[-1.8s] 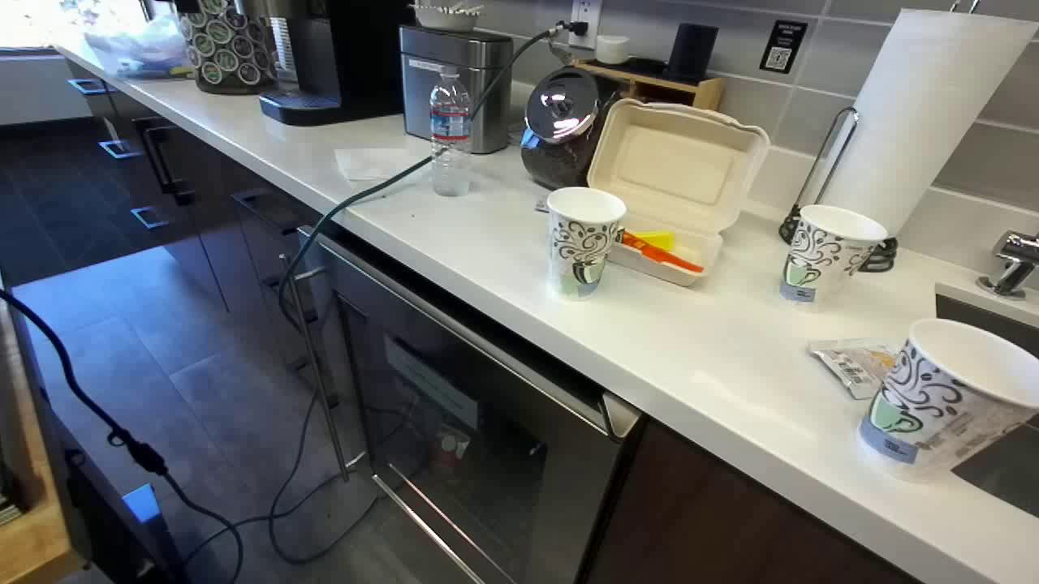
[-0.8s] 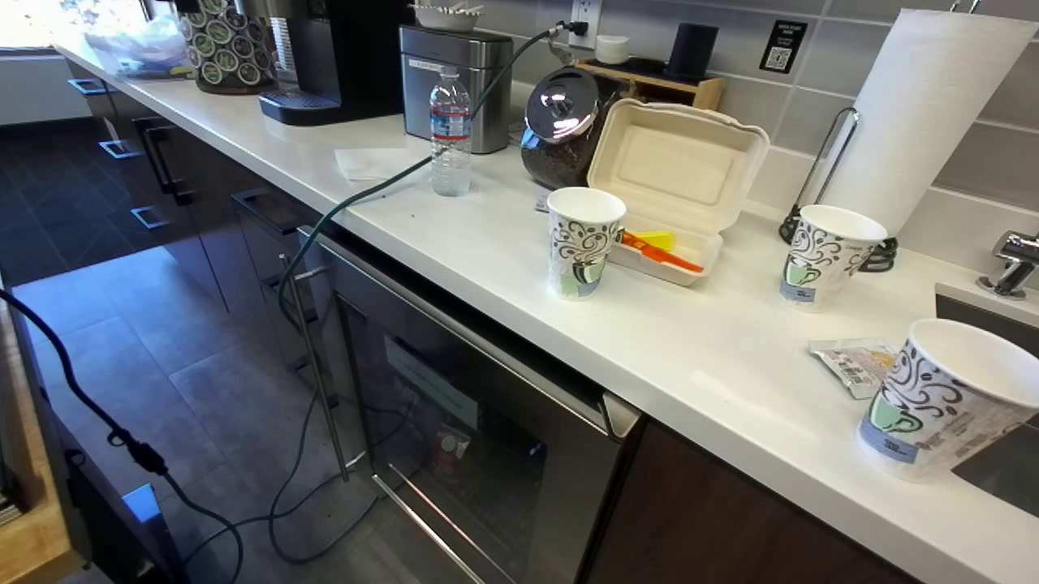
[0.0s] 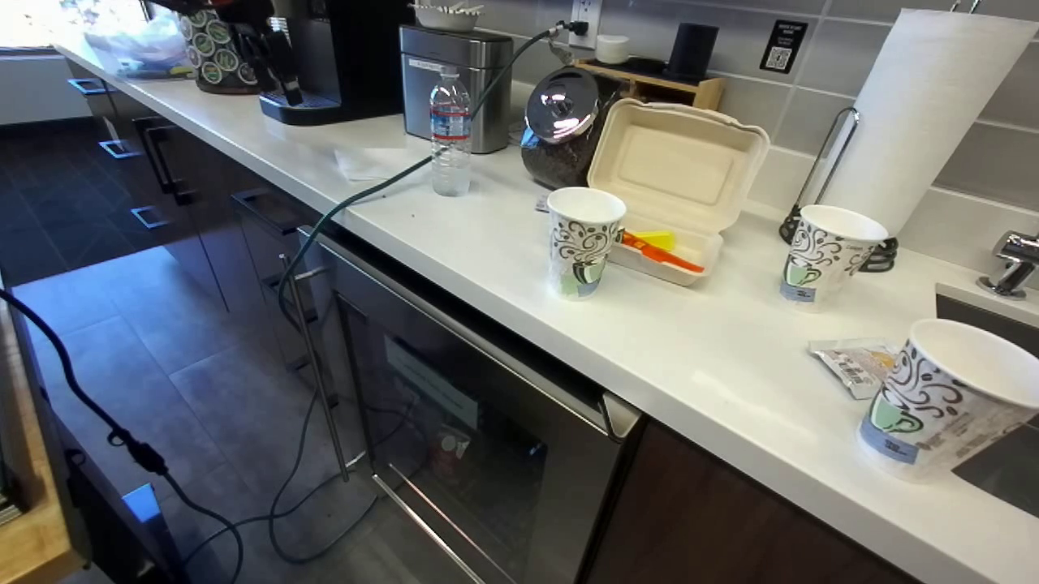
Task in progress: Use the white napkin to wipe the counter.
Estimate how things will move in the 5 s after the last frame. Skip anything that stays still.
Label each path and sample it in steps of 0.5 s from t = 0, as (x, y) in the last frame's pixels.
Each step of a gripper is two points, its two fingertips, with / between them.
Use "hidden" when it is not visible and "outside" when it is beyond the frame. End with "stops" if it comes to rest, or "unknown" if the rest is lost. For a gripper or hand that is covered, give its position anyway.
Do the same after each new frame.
white napkin: (377, 164) (377, 164) (377, 164) (377, 164) (377, 164) (377, 164) (378, 163) (381, 162) (383, 161) (347, 150) (326, 143)
gripper: (297, 104)/(271, 92) (321, 107)/(297, 96) (370, 105)/(348, 96) (390, 143)/(370, 138) (386, 155)/(364, 147) (393, 159)/(371, 147) (402, 161)/(378, 148) (408, 174)/(390, 164) (402, 168)/(399, 166) (364, 159)/(363, 159) (330, 153)/(329, 153)

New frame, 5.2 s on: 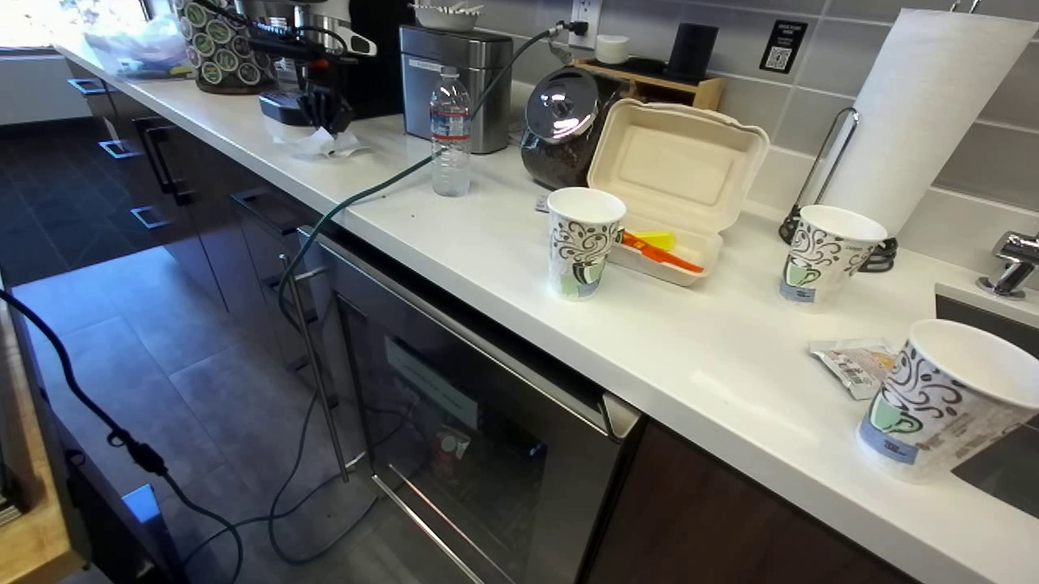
white napkin: (323, 141) (334, 127) (370, 124) (410, 125) (427, 125) (389, 126) (368, 126) (399, 135) (372, 137) (345, 139) (319, 140)
gripper: (330, 152)/(329, 152) (344, 137)/(343, 137) (380, 130)/(380, 130) (426, 135)/(425, 135) (448, 145)/(447, 145) (406, 135)/(406, 135) (381, 133)/(381, 133) (422, 142)/(422, 142) (446, 165)/(445, 165) (372, 164)/(372, 164) (333, 150)/(332, 150)

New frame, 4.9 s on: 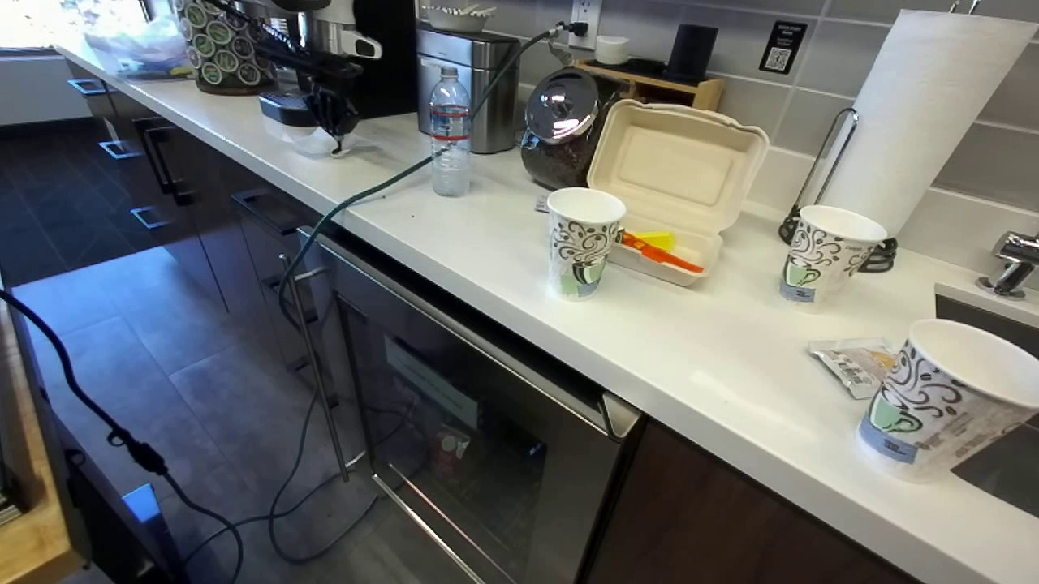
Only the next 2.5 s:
white napkin: (321, 141) (303, 132) (326, 118) (336, 121) (346, 125) (352, 127)
gripper: (337, 152)/(336, 151) (316, 143)/(316, 143) (332, 120)/(331, 120) (361, 109)/(351, 107) (361, 102)/(330, 94) (335, 75)/(292, 61)

